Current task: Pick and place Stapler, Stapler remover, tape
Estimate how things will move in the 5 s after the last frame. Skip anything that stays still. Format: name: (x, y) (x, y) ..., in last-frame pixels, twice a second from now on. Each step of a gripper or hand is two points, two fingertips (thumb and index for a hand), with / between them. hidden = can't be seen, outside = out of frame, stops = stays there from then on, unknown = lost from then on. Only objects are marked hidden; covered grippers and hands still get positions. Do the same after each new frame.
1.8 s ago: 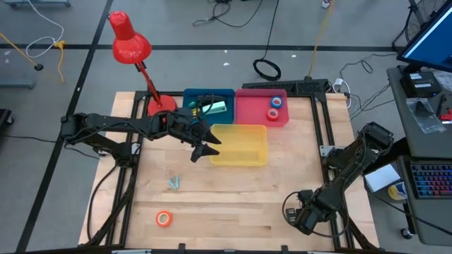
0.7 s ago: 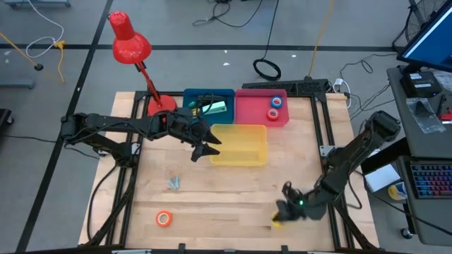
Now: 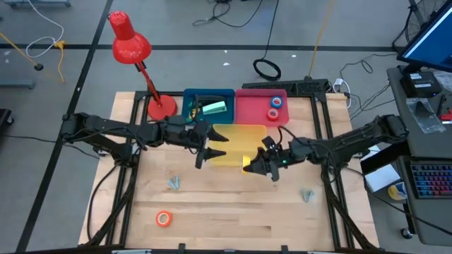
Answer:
yellow tape roll: (246, 164) (242, 151) (239, 149) (237, 150) (237, 150) (237, 140) (236, 123) (238, 113) (242, 111) stops
robot's left gripper: (229, 142)/(227, 154) (229, 133)/(229, 145) (228, 132)/(229, 144) (233, 135)/(235, 146) (234, 140)/(235, 145) (233, 145)/(233, 146) (225, 126)/(225, 127) (242, 105)/(242, 106) (250, 102)/(251, 103) (243, 103)/(244, 104) (241, 105)/(241, 106)
robot's right gripper: (243, 169)/(242, 169) (239, 156)/(238, 156) (238, 154)/(237, 153) (234, 156)/(233, 155) (234, 157)/(234, 157) (234, 160)/(233, 158) (235, 160)/(234, 158) (253, 139)/(254, 137) (263, 133)/(263, 132) stops

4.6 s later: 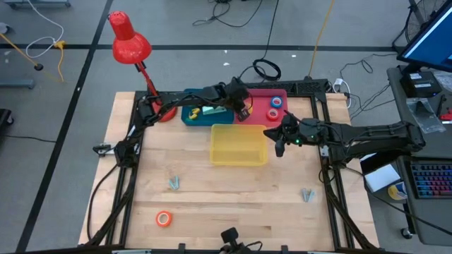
robot's left gripper: (243, 104)/(244, 104) (241, 105)/(241, 106) (242, 105)/(243, 108) (244, 105)/(245, 108) (244, 105)/(245, 109) (229, 104)/(233, 112) (179, 143)/(184, 152) (162, 182)/(166, 192) (157, 203)/(159, 215) (157, 208)/(160, 218) (157, 217)/(157, 220)

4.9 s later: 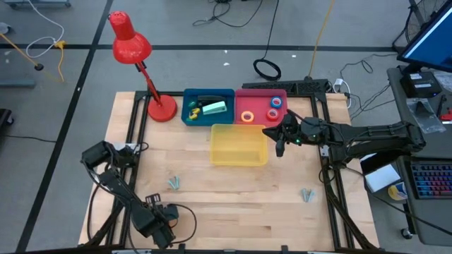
orange tape roll: hidden hidden (194, 142) (213, 133) (218, 133) (222, 132) (227, 132) (234, 126) (250, 104) (254, 100) (257, 102)
robot's left gripper: (157, 215)/(159, 222) (167, 206)/(168, 208) (190, 148)/(191, 149) (214, 132)/(215, 132) (219, 132)/(220, 132) (225, 132)/(226, 132) (229, 134)/(230, 134) (223, 135)/(225, 137) (212, 131)/(216, 135) stops
robot's right gripper: (262, 131)/(262, 131) (259, 128)/(259, 128) (245, 138)/(245, 138) (225, 137)/(225, 133) (224, 134)/(226, 122) (225, 130)/(226, 118) (225, 126)/(226, 119) (230, 123)/(230, 122) (253, 95)/(254, 94) (255, 93)/(256, 92) (260, 98)/(261, 97)

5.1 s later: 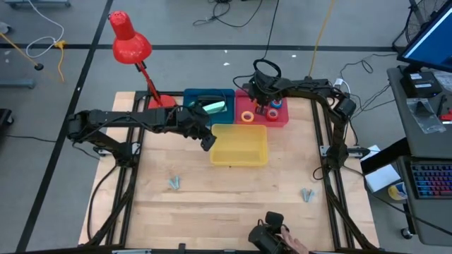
light blue staple remover: (174, 183) (174, 183) (174, 183) (174, 183) (174, 183) (174, 183) (173, 183) (177, 179) (188, 167) (216, 138) hidden
human hand: (278, 238)/(282, 227) (279, 241)/(284, 231) (280, 247)/(285, 241) outside outside outside outside outside outside outside outside
robot's left gripper: (212, 132)/(217, 138) (210, 135)/(215, 141) (180, 153)/(186, 160) (162, 171)/(171, 175) (161, 181)/(170, 183) (162, 183)/(172, 183) (161, 182)/(170, 181) (163, 183)/(170, 183) (179, 175)/(181, 175) (215, 128)/(216, 129) (230, 131)/(232, 132)
robot's right gripper: (260, 99)/(261, 97) (260, 101)/(261, 97) (256, 95)/(258, 92) (256, 91)/(258, 87) (255, 95)/(257, 91) (254, 97)/(256, 93) (254, 97)/(256, 93) (254, 97)/(256, 93) (254, 97)/(256, 93) (261, 105)/(263, 101) (274, 111)/(276, 107)

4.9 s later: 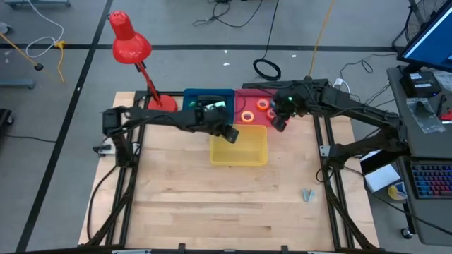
robot's left gripper: (230, 130)/(232, 131) (230, 139)/(231, 140) (228, 140)/(230, 142) (227, 139)/(233, 144) (227, 123)/(232, 131) (216, 126)/(220, 135) (205, 130)/(206, 140) (195, 132)/(195, 141) stops
robot's right gripper: (272, 110)/(274, 107) (280, 120)/(282, 117) (275, 134)/(276, 131) (277, 136)/(278, 133) (293, 173)/(294, 173) (292, 176)/(292, 176) (296, 193)/(296, 193) (303, 199)/(304, 199) (309, 200)/(309, 200) (302, 200)/(302, 200) (313, 197)/(313, 197)

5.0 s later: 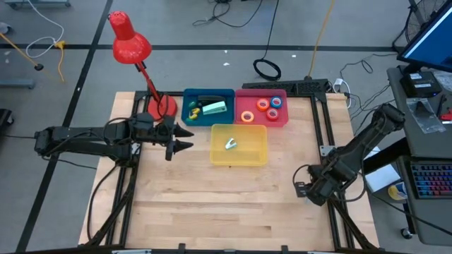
robot's left gripper: (194, 135)/(194, 144) (194, 133)/(195, 142) (194, 133)/(195, 142) (194, 133)/(195, 142) (194, 133)/(195, 142) (194, 132)/(195, 141) (194, 132)/(195, 141) (194, 136)/(194, 146) (186, 136)/(184, 147) (182, 140)/(181, 150) (183, 142)/(182, 152)
robot's right gripper: (313, 197)/(313, 197) (311, 196)/(315, 196) (306, 198)/(312, 198) (303, 194)/(308, 194) (303, 194)/(307, 194) (304, 195)/(307, 194) (299, 194)/(300, 193) (270, 157)/(271, 156) (256, 139)/(257, 138) (251, 140)/(252, 139) (248, 144)/(249, 141)

